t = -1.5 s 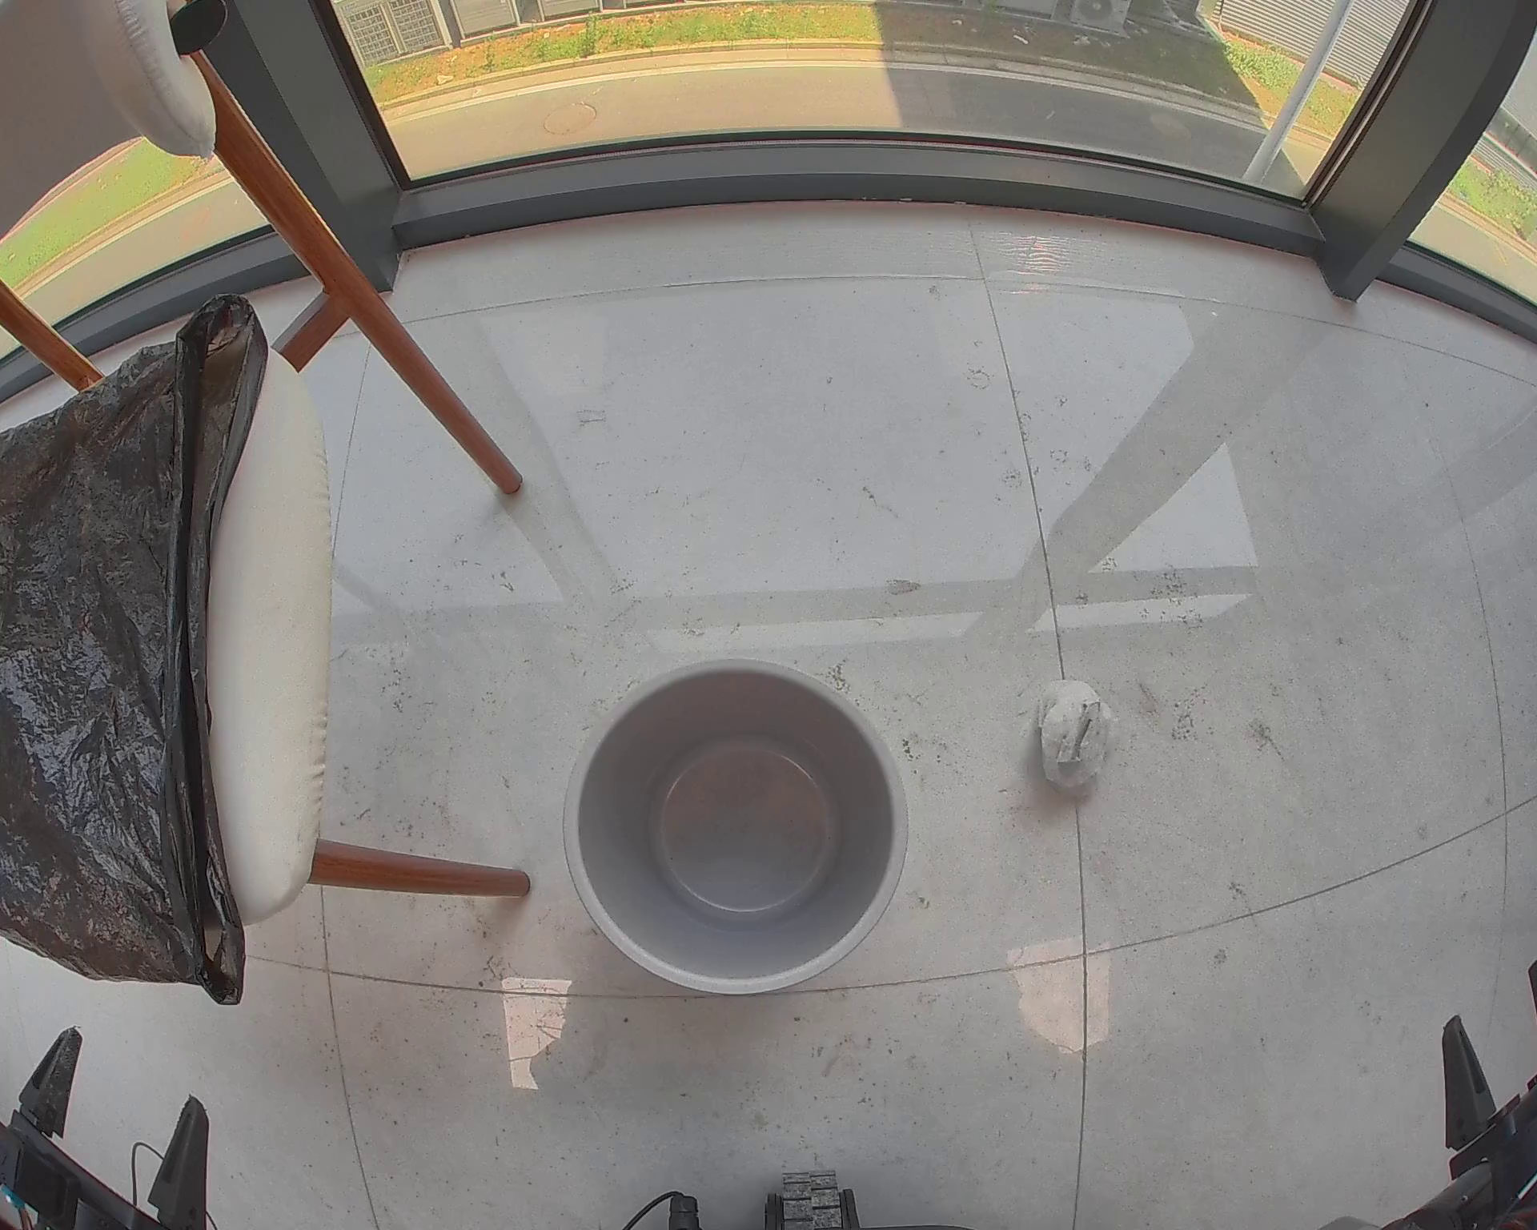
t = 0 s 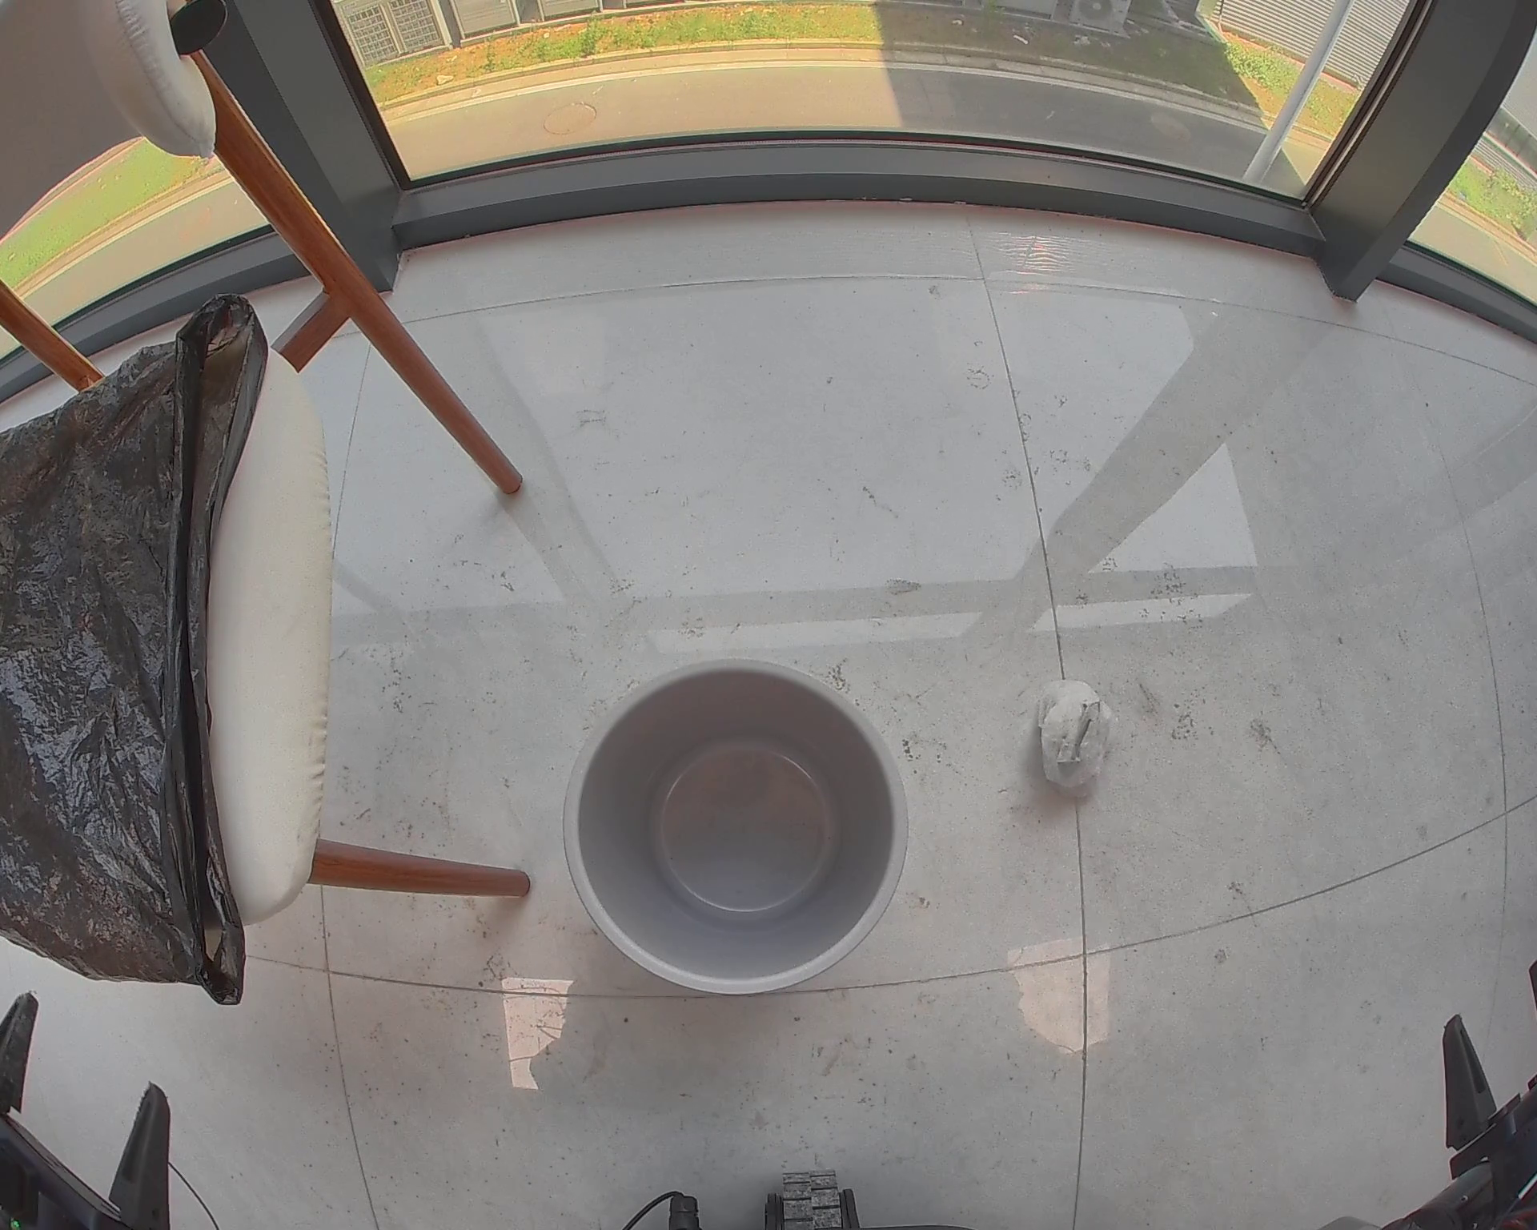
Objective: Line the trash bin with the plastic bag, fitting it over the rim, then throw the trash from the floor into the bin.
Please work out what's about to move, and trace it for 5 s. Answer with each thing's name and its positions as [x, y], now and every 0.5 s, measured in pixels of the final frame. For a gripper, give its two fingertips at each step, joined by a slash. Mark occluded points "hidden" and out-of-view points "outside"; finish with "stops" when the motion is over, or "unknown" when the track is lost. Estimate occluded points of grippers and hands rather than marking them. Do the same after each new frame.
black plastic bag: [101, 668] [101, 668] [101, 668] [101, 668] [102, 668] [103, 670] [109, 677] [122, 686] [132, 696] [137, 705] [175, 671]
robot's left gripper: [30, 999]/[149, 1080] outside/[81, 1007] [17, 740]/[123, 783] [89, 624]/[202, 628] [136, 561]/[251, 556] [207, 578]/[219, 578] [216, 582]/[224, 582] [238, 567]/[243, 561] [249, 504]/[250, 496] [241, 478]/[238, 466] [207, 436]/[198, 417]

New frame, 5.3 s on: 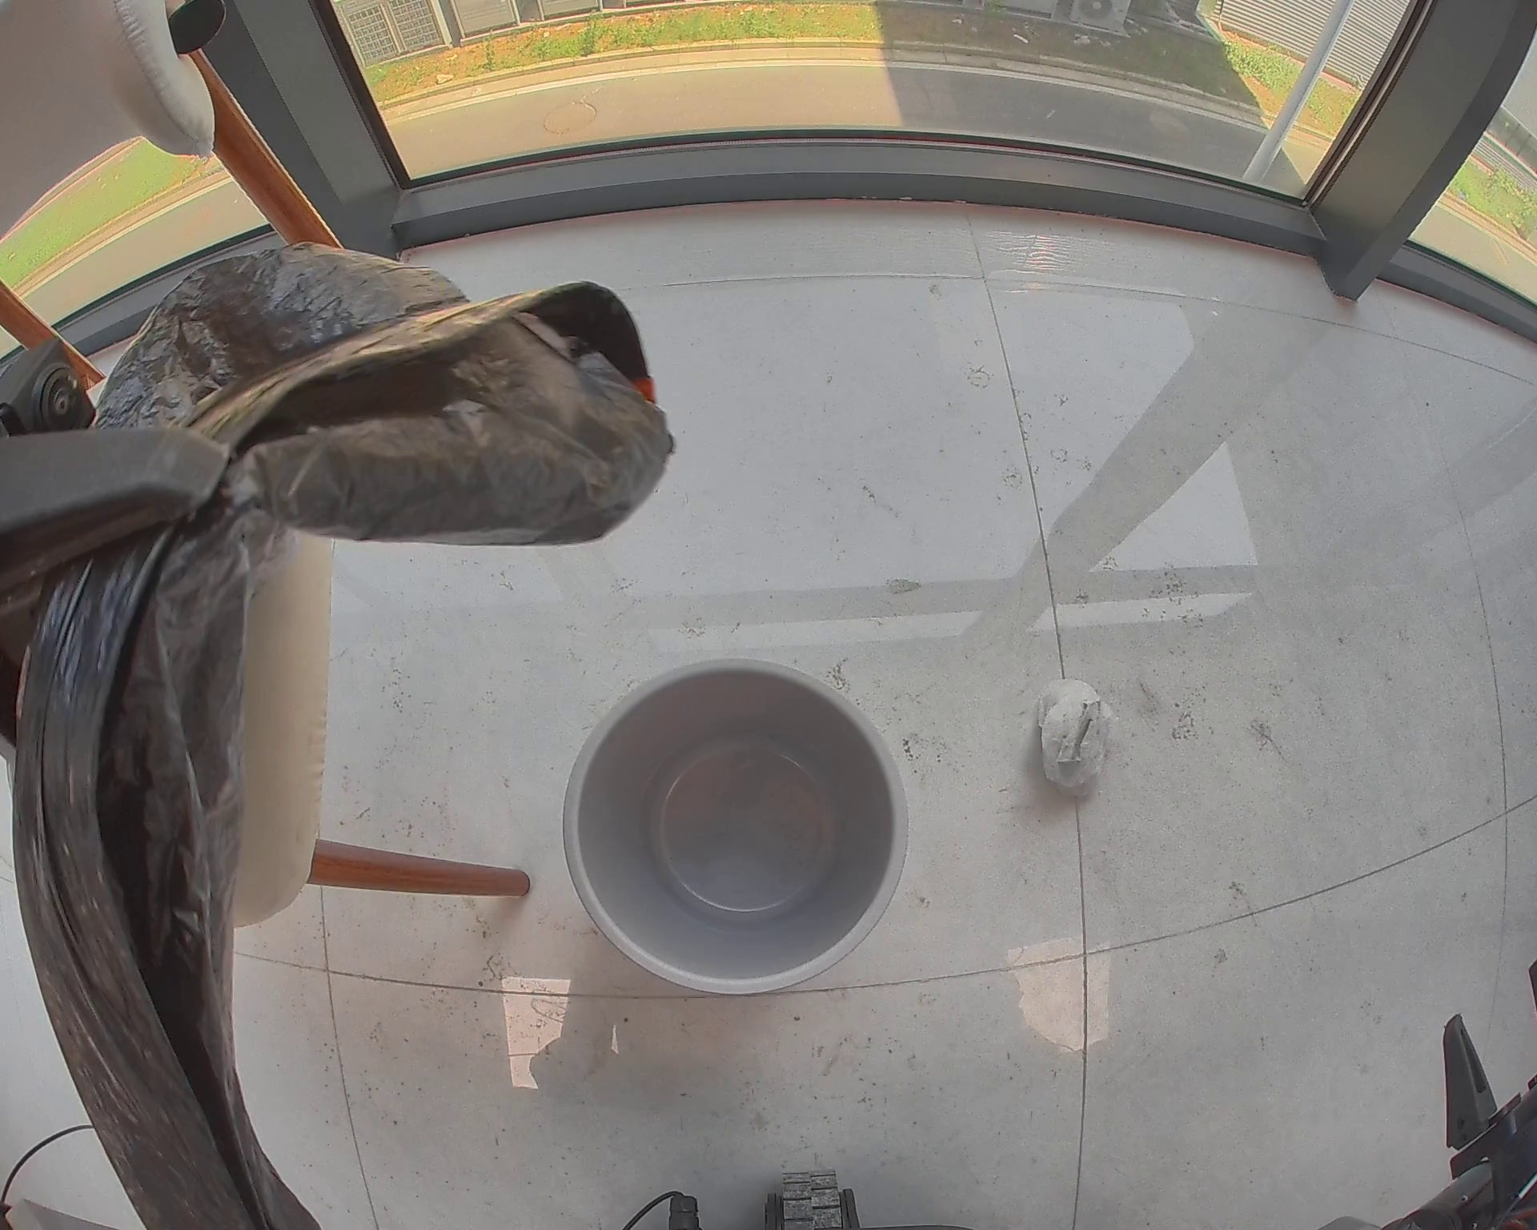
black plastic bag: [228, 625] [379, 649] [516, 661] [768, 685] [746, 677] [720, 693] [704, 750] [759, 812] [809, 800] [799, 838] [792, 857]
robot's left gripper: [232, 468]/[216, 441] [551, 507]/[540, 478] [871, 457]/[870, 430] [1075, 667]/[1081, 644] [1014, 713]/[1019, 695] [807, 625]/[806, 609] [815, 941]/[815, 932] [868, 1006]/[870, 1001] [912, 998]/[915, 994] [902, 1038]/[904, 1035] [878, 1076]/[879, 1075]
robot's right gripper: [1453, 1024]/[1532, 973] [1453, 1024]/[1532, 973] [1453, 1024]/[1532, 973] [1453, 1024]/[1532, 973] [1453, 1024]/[1532, 973] [1453, 1024]/[1532, 973] [1453, 1024]/[1532, 973] [1454, 1023]/[1532, 973] [1490, 991]/outside [1517, 899]/outside [1391, 765]/[1412, 768]

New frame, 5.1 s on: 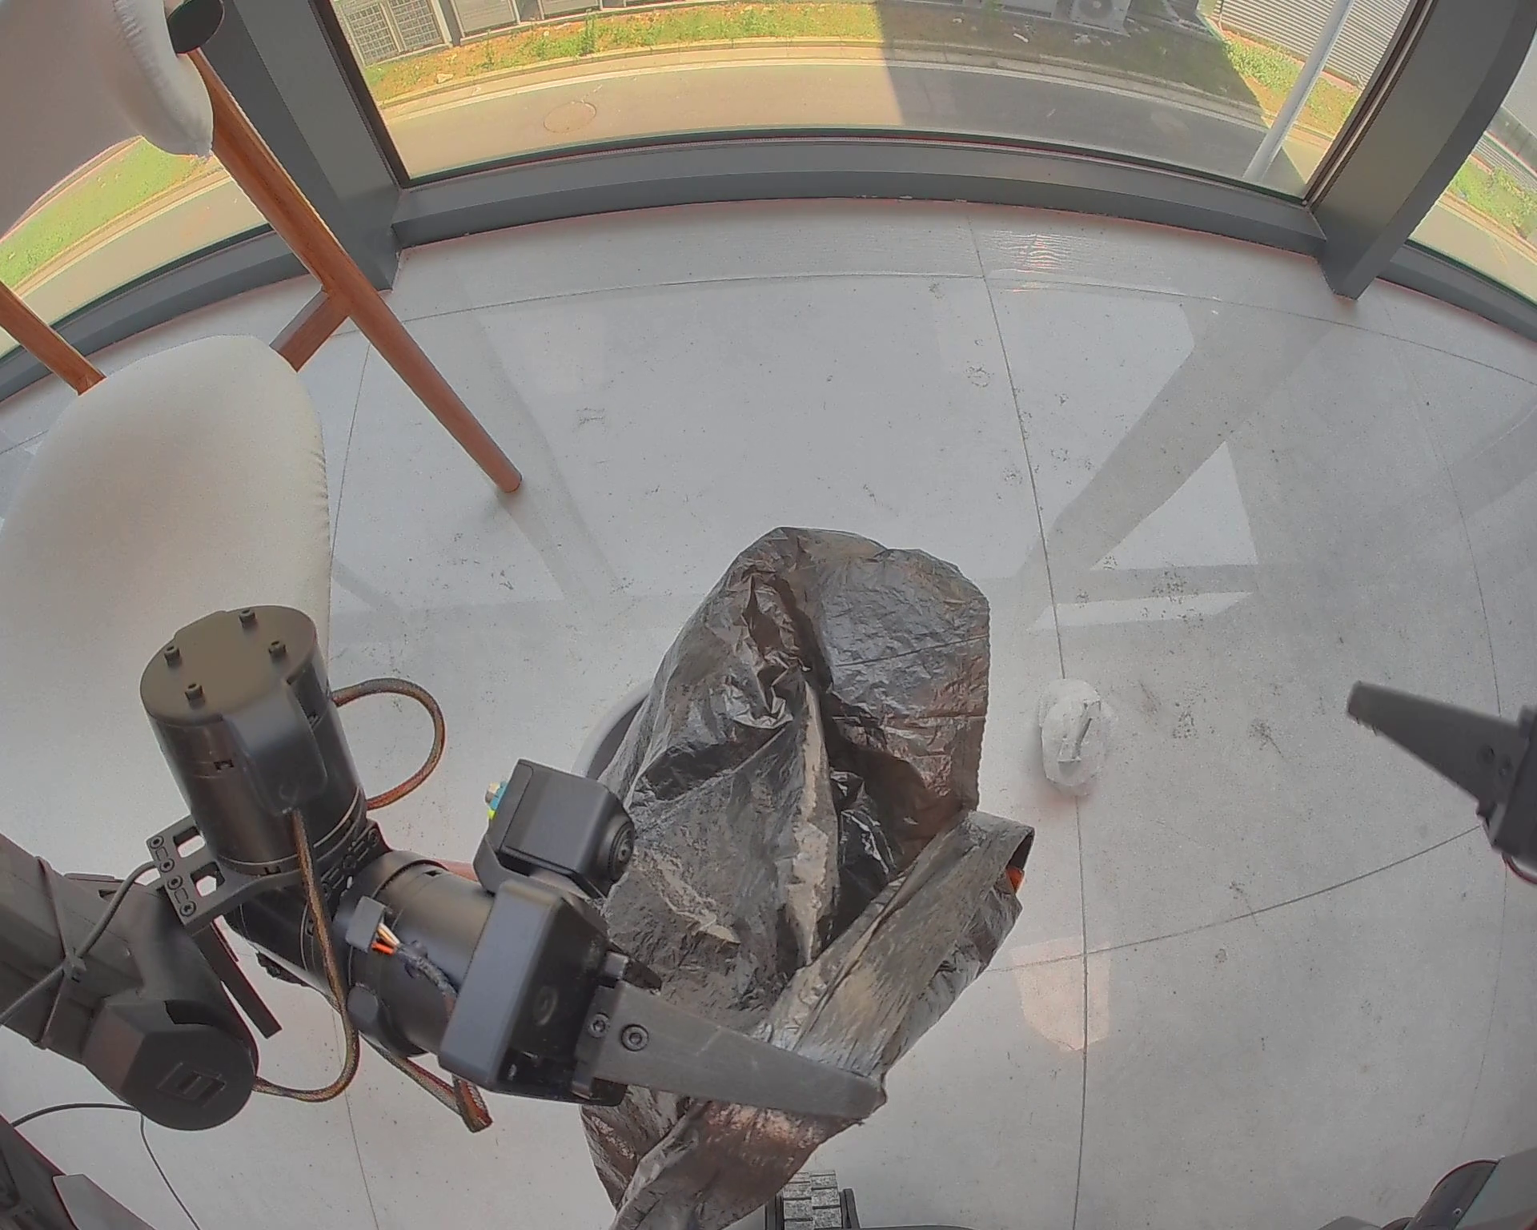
black plastic bag: [790, 860] [783, 865] [785, 867] [780, 870] [773, 878] [773, 891] [756, 932] [730, 976] [723, 948] [742, 893] [730, 864]
robot's left gripper: [875, 1081]/[875, 1081] [865, 1094]/[866, 1094] [867, 1099]/[867, 1099] [853, 1121]/[853, 1122] [846, 1127]/[846, 1128] [854, 1124]/[854, 1124] [856, 1128]/[856, 1128] [837, 1029]/[837, 1028] [826, 889]/[825, 886] [828, 808]/[828, 805] [781, 742]/[782, 742]
robot's right gripper: [1355, 702]/[1383, 720] [1192, 530]/[1240, 568] [1133, 568]/[1142, 572] [1062, 524]/[1064, 525] [987, 557]/[988, 558] [889, 533]/[890, 534] [818, 701]/[819, 700] [795, 880]/[796, 877] [822, 837]/[824, 834] [1011, 656]/[1013, 656] [1108, 662]/[1109, 663]

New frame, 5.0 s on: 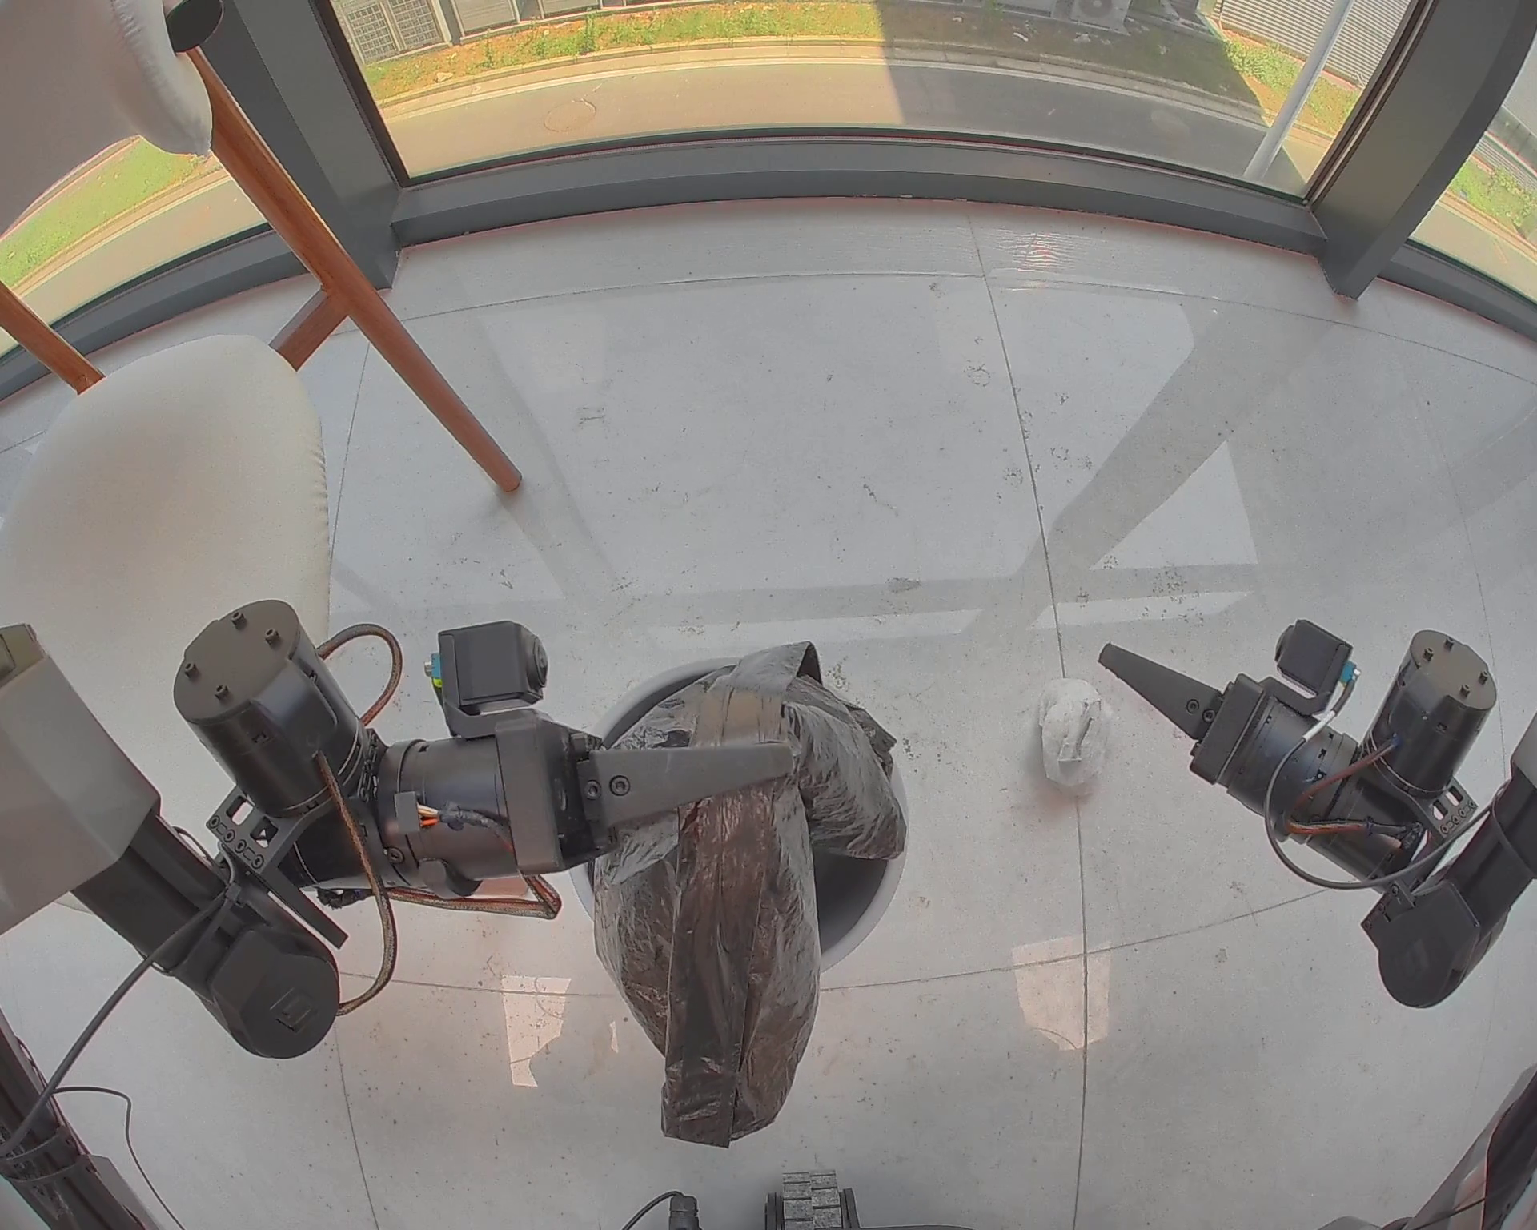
black plastic bag: [730, 865] [728, 856] [725, 878] [712, 861] [706, 857] [693, 861] [684, 865] [684, 865] [688, 865] [702, 868] [702, 863]
robot's left gripper: [782, 744]/[783, 743] [766, 730]/[773, 730] [783, 866]/[790, 871] [730, 840]/[734, 850] [719, 842]/[720, 853] [760, 916]/[758, 927] [766, 939]/[764, 950] [766, 940]/[764, 950] [767, 940]/[765, 951] [762, 941]/[760, 952] [757, 924]/[756, 935]
robot's right gripper: [1105, 661]/[1107, 662] [1117, 657]/[1118, 658] [1082, 687]/[1083, 687] [982, 775]/[989, 775] [898, 764]/[970, 810] [794, 762]/[905, 827] [802, 834]/[920, 868] [779, 821]/[896, 856] [789, 866]/[910, 894] [835, 888]/[957, 910] [894, 905]/[1015, 920]

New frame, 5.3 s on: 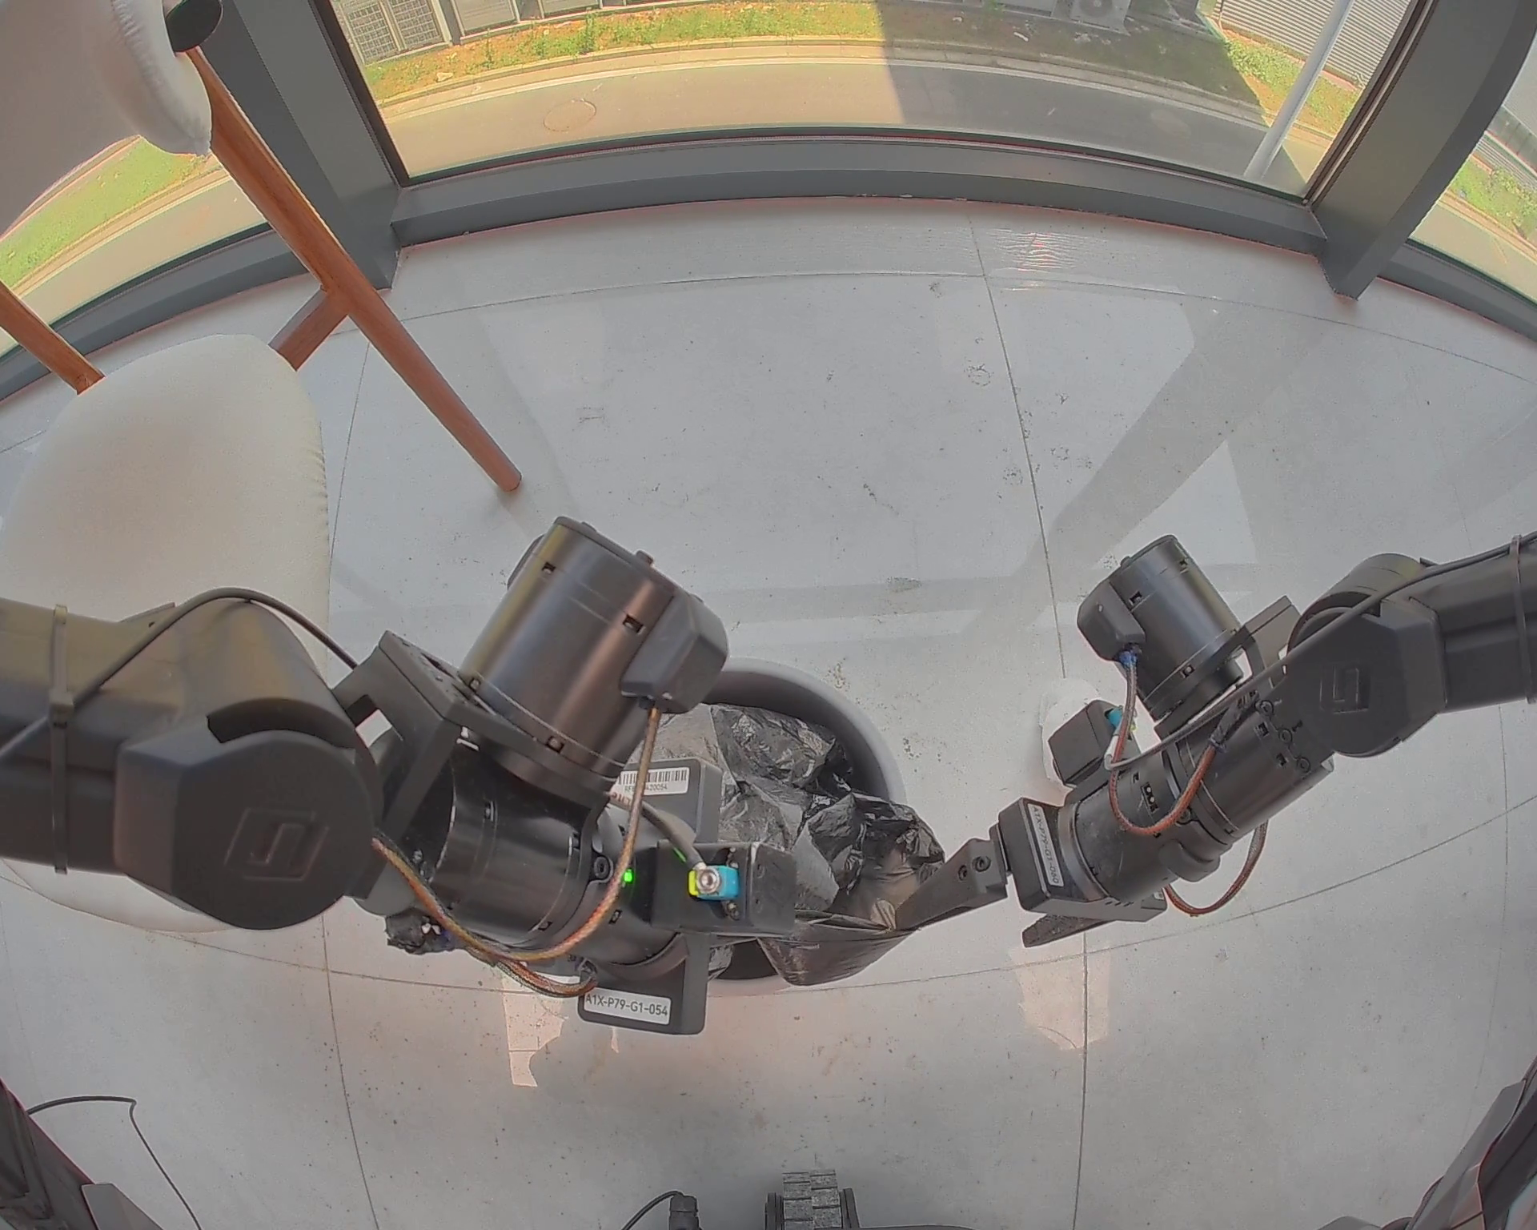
black plastic bag: [699, 858] [680, 848] [680, 847] [680, 846] [685, 843] [698, 842] [721, 846] [749, 848] [776, 850] [804, 853] [803, 854]
robot's left gripper: [748, 911]/[748, 922] [749, 904]/[749, 915] [748, 904]/[748, 915] [749, 903]/[749, 914] [742, 903]/[742, 914] [706, 890]/[707, 901] [704, 915]/[707, 925] [790, 972]/[796, 981] [810, 933]/[844, 982] [817, 819]/[932, 938] [833, 797]/[942, 907]
robot's right gripper: [906, 932]/[1028, 942] [861, 863]/[981, 883] [873, 965]/[999, 973] [807, 869]/[934, 914] [821, 874]/[927, 919] [864, 834]/[871, 836] [884, 782]/[890, 781] [887, 738]/[892, 735] [921, 701]/[926, 698] [939, 712]/[944, 710] [946, 708]/[951, 706]

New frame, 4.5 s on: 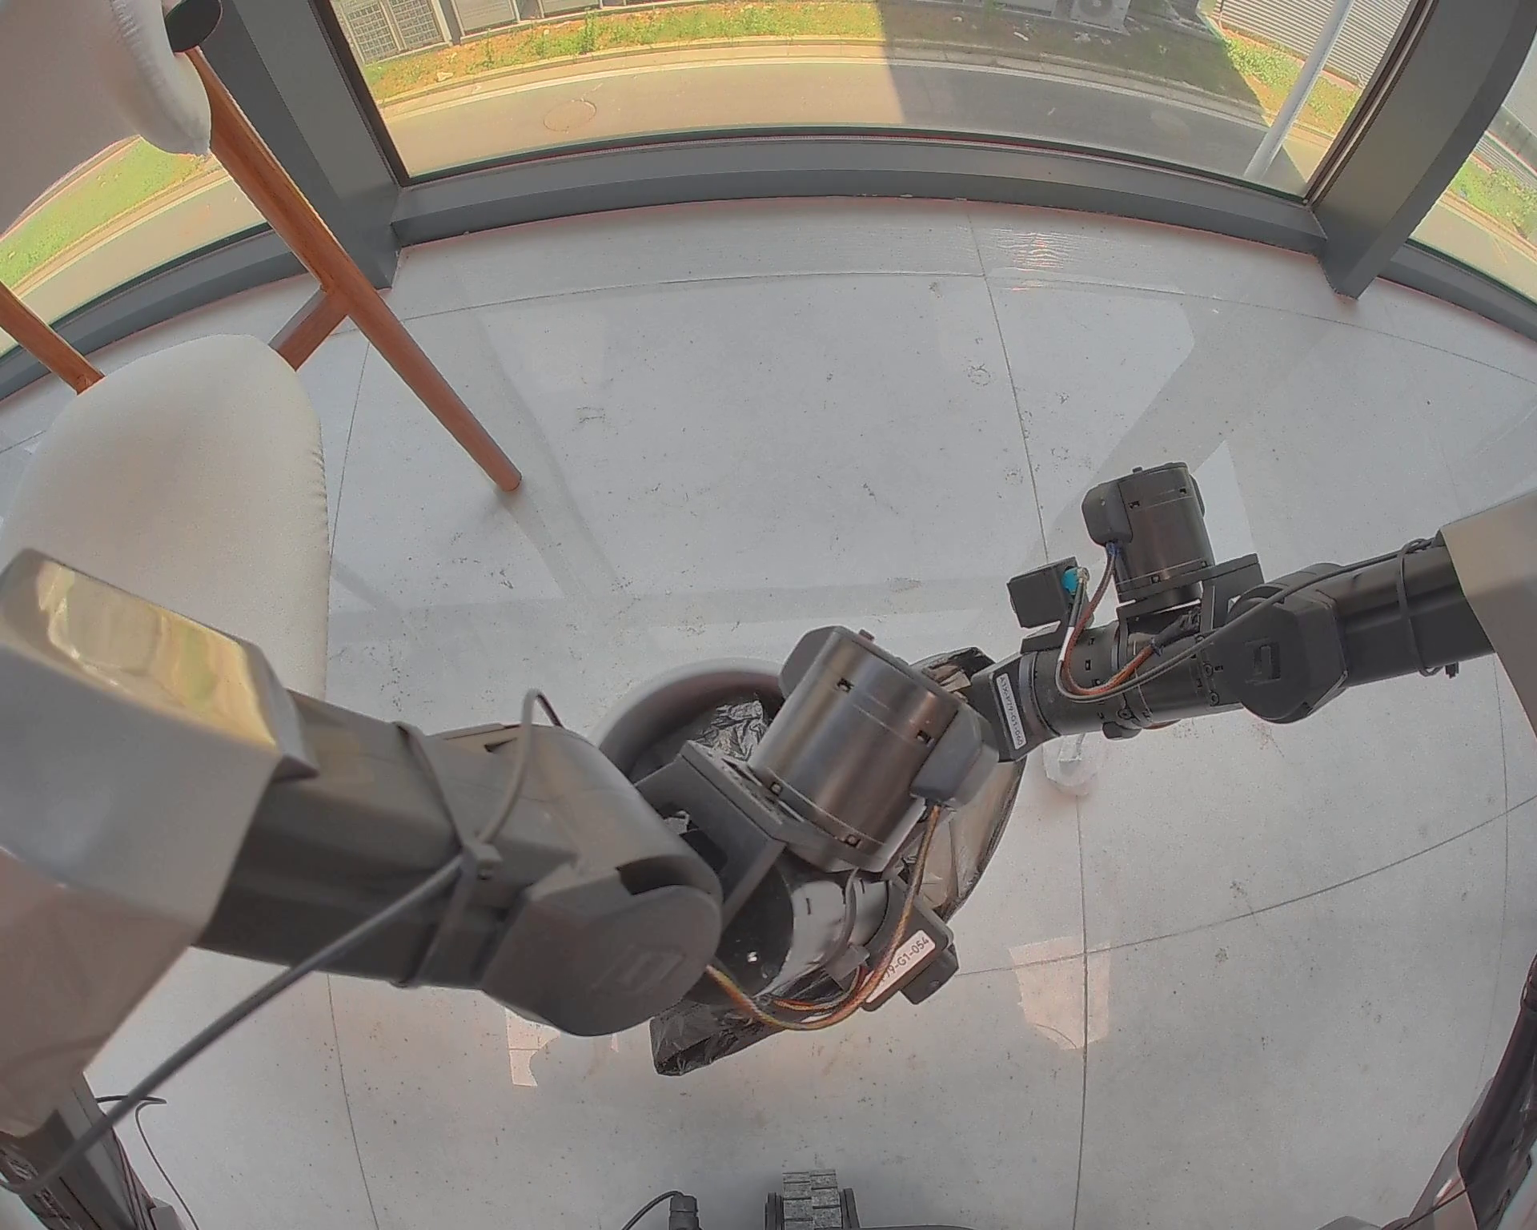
black plastic bag: [804, 853] [803, 854] [801, 855] [796, 850] [779, 822] [759, 776] [753, 785] [736, 780] [733, 788] stops
robot's left gripper: [817, 819]/[932, 938] [833, 797]/[942, 907] [823, 786]/[930, 890] [856, 837]/[865, 844] [735, 706]/[740, 711] [681, 587]/[687, 592] [634, 593]/[640, 598] [595, 585]/[601, 590] [533, 603]/[637, 693] [512, 765]/[626, 865] [500, 767]/[628, 851]
robot's right gripper: [939, 712]/[944, 710] [946, 708]/[951, 706] [943, 709]/[948, 707] [951, 704]/[956, 702] [944, 700]/[949, 698] [876, 665]/[880, 662] [889, 648]/[935, 619] [879, 704]/[958, 649] [917, 700]/[995, 648] [910, 788]/[991, 747] [843, 846]/[964, 850]

